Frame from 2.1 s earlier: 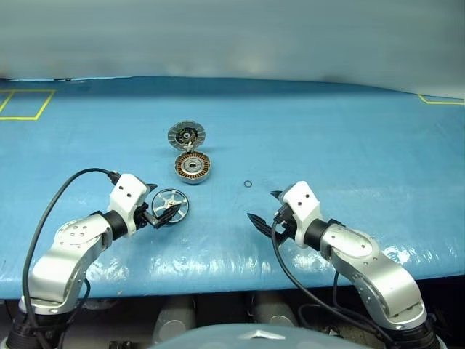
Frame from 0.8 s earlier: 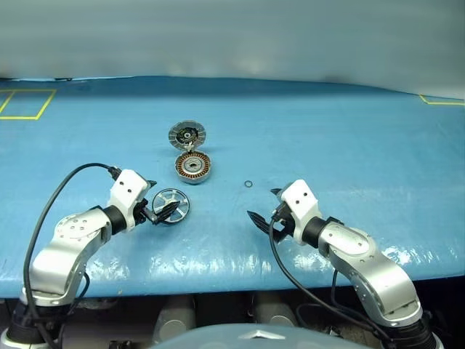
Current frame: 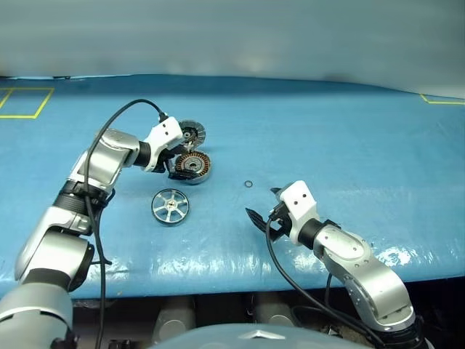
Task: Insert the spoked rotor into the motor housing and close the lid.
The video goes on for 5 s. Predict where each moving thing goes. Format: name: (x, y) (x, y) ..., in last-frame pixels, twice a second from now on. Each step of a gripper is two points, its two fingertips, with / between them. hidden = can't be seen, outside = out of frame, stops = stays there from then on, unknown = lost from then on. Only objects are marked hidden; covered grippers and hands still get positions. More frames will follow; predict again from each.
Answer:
motor housing with copper coils: (193, 167) (193, 167) (193, 167) (194, 167) (200, 169) (211, 179) (214, 192) (217, 202) (219, 204) (215, 203) (213, 203)
round metal lid: (187, 136) (187, 136) (189, 135) (189, 135) (194, 136) (207, 145) (212, 156) (217, 164) (225, 170) (222, 170) (218, 170)
left gripper: (193, 151)/(201, 175) (197, 161)/(201, 184) (199, 164)/(201, 187) (199, 165)/(198, 188) (202, 168)/(201, 184) (214, 178)/(211, 194) (216, 190)/(211, 207) (219, 199)/(212, 220) (223, 199)/(212, 234) (232, 177)/(231, 219) (209, 185)/(221, 219)

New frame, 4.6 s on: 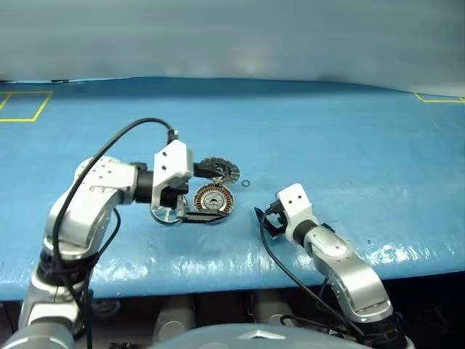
small ring washer: (248, 184) hidden hidden hidden hidden (234, 195) hidden hidden hidden hidden hidden
left gripper: (224, 174)/(227, 216) (206, 187)/(220, 219) (190, 198)/(214, 221) (188, 196)/(212, 218) (186, 196)/(210, 218) (185, 196)/(208, 218) (187, 199)/(209, 221) (188, 199)/(210, 221) (189, 199)/(211, 221) stops
right gripper: (276, 193)/(254, 207) (262, 187)/(243, 198) (250, 183)/(236, 189) (256, 194)/(250, 197) (260, 204)/(256, 207) (228, 194)/(226, 197) (214, 196)/(211, 199) (213, 200)/(210, 203) (213, 200)/(209, 203) (215, 198)/(206, 205) (216, 197)/(206, 205)

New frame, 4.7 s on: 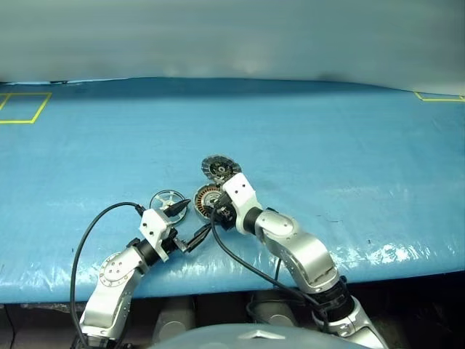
left gripper: (191, 200)/(213, 222) (192, 199)/(214, 222) (193, 199)/(214, 222) (193, 199)/(215, 222) (192, 202)/(214, 224) (194, 201)/(216, 223) (196, 200)/(217, 223) (196, 199)/(217, 222) (197, 198)/(218, 222) (180, 188)/(199, 214) (163, 176)/(178, 206)

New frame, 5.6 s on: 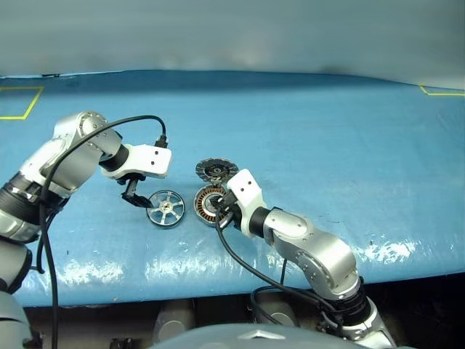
spoked rotor: (166, 209) (166, 207) (166, 207) (166, 207) (166, 207) (166, 207) (165, 207) (163, 205) (165, 202) (170, 199) (187, 196)
left gripper: (164, 180)/(154, 207) (173, 188)/(153, 212) (177, 188)/(162, 208) (178, 185)/(167, 204) (175, 193)/(164, 208) (174, 199)/(163, 212) (170, 202)/(159, 214) (165, 204)/(157, 217) (167, 201)/(160, 211) (172, 196)/(164, 207) (188, 193)/(179, 203)
right gripper: (214, 198)/(211, 201) (214, 199)/(211, 201) (214, 199)/(211, 201) (214, 199)/(211, 201) (215, 199)/(213, 201) (217, 198)/(214, 201) (218, 198)/(216, 201) (219, 198)/(217, 201) (219, 199)/(217, 201) (222, 203)/(219, 205) (231, 218)/(228, 221)

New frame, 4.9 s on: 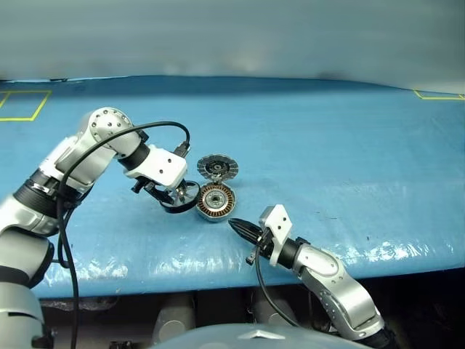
round metal lid: (218, 167) (219, 167) (219, 167) (219, 168) (217, 169) (218, 169) (217, 170) (216, 170) (216, 172) (216, 174) (212, 194)
spoked rotor: (180, 196) (207, 195) (214, 192) (214, 194) (212, 197) (213, 201) stops
left gripper: (182, 193)/(173, 204) (207, 193)/(200, 203) (214, 191)/(206, 201) (213, 193)/(207, 203) (211, 196)/(205, 205) (209, 199)/(205, 209) (206, 202)/(204, 209) (203, 205)/(204, 209) (199, 211)/(202, 214) (197, 211)/(200, 214) (196, 215)/(199, 217)
right gripper: (230, 218)/(228, 221) (232, 217)/(230, 220) (239, 217)/(236, 220) (240, 218)/(238, 220) (240, 218)/(238, 220) (242, 208)/(240, 210) (246, 191)/(243, 194) (249, 174)/(246, 177) (234, 159)/(231, 162) (213, 161)/(210, 164) (199, 183)/(197, 187)

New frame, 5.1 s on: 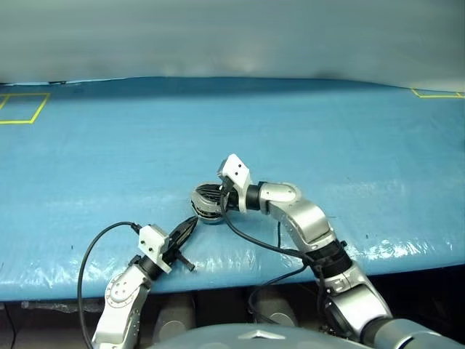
left gripper: (195, 216)/(198, 217) (194, 222)/(197, 223) (193, 223)/(196, 225) (193, 221)/(196, 223) (186, 215)/(189, 217) (179, 210)/(182, 212) stops
right gripper: (197, 187)/(195, 190) (198, 189)/(196, 192) (202, 186)/(198, 190) (215, 190)/(201, 202) (221, 191)/(198, 210) (220, 187)/(200, 204) (213, 192)/(202, 201) (221, 187)/(195, 207) (222, 186)/(197, 205) (222, 187)/(200, 202) (219, 188)/(199, 201)

